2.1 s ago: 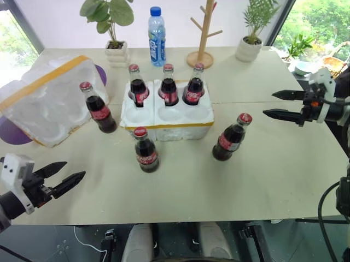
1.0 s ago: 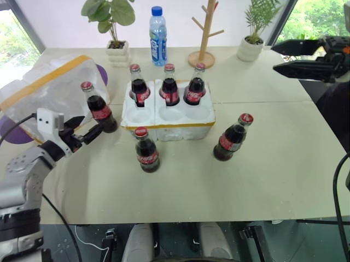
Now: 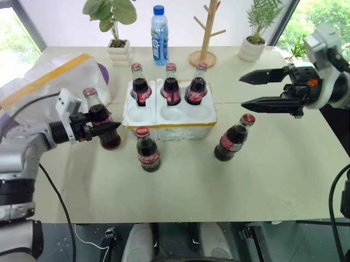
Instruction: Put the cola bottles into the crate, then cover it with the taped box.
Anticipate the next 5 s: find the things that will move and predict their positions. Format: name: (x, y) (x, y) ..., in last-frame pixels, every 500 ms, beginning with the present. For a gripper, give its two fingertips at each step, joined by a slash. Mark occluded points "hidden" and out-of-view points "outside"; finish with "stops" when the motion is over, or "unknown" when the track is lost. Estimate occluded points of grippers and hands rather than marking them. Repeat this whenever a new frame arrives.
glass cola bottle: (103, 121) (126, 87) (127, 77) (140, 81) (143, 92) (142, 106) (139, 108) stops
glass cola bottle: (147, 151) (147, 151) (147, 151) (147, 151) (147, 151) (147, 151) (147, 151) (147, 151) (147, 151) (149, 148) (154, 142)
left gripper: (109, 114)/(121, 123) (133, 77)/(145, 89) (131, 67)/(145, 77) (140, 69)/(156, 79) (142, 79)/(159, 88) (137, 88)/(151, 103) (121, 94)/(121, 117) (124, 112)/(119, 136) (113, 127)/(107, 153) (110, 131)/(104, 159) (111, 129)/(106, 156)
right gripper: (239, 80)/(241, 105) (240, 79)/(238, 103) (243, 78)/(240, 101) (242, 81)/(238, 102) (240, 83)/(235, 104) (236, 83)/(233, 105) (237, 77)/(238, 107) (226, 140)/(223, 172) (193, 148)/(181, 171) (173, 141)/(160, 160) (164, 137)/(152, 153)

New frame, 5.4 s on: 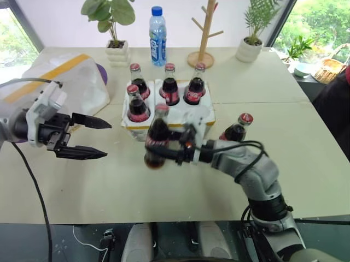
glass cola bottle: (157, 138) (173, 83) (172, 93) (164, 106) (166, 107) (169, 106) stops
glass cola bottle: (231, 139) (231, 139) (231, 139) (231, 139) (231, 139) (231, 139) (231, 140) (231, 132) (219, 80) (204, 99) (198, 106)
left gripper: (112, 127)/(108, 154) (116, 118)/(113, 145) (117, 107)/(116, 132) (116, 106)/(116, 131) (119, 106)/(117, 131) (121, 107)/(119, 131) (124, 106)/(121, 131) (130, 99)/(130, 124) (132, 96)/(132, 121) (125, 97)/(125, 122) (97, 101)/(99, 126)
right gripper: (157, 133)/(145, 147) (174, 81)/(156, 87) (177, 93)/(159, 98) (175, 108)/(153, 120) (197, 117)/(175, 128) (223, 127)/(202, 137) (236, 134)/(218, 144) (232, 126)/(217, 133) (217, 77)/(202, 87) (204, 97)/(190, 108) (212, 92)/(199, 111)

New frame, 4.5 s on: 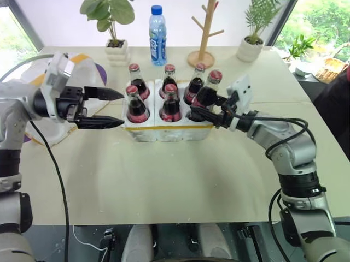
glass cola bottle: (204, 99) (198, 106) (199, 106) (199, 106) (199, 106) (199, 106) (199, 106) (199, 106) hidden hidden hidden
white foam box with yellow tape: (52, 100) (52, 100) (52, 100) (52, 100) (54, 99) (51, 96) (56, 36) (150, 23) (163, 58) (173, 85) (172, 88)
left gripper: (125, 97)/(125, 122) (97, 101)/(99, 126) (45, 106)/(51, 131) (7, 107)/(15, 129) (22, 115)/(28, 138) (19, 121)/(24, 133) (28, 71)/(33, 82) (85, 35)/(87, 46) (103, 56)/(105, 67) (110, 66)/(111, 87) (73, 101)/(86, 117)
right gripper: (204, 97)/(190, 108) (212, 92)/(199, 111) (229, 84)/(220, 107) (220, 83)/(215, 109) (232, 92)/(224, 115) (236, 93)/(226, 116) (252, 95)/(240, 115) (266, 100)/(252, 116) (266, 100)/(251, 115) (267, 101)/(252, 115) (273, 102)/(260, 118)

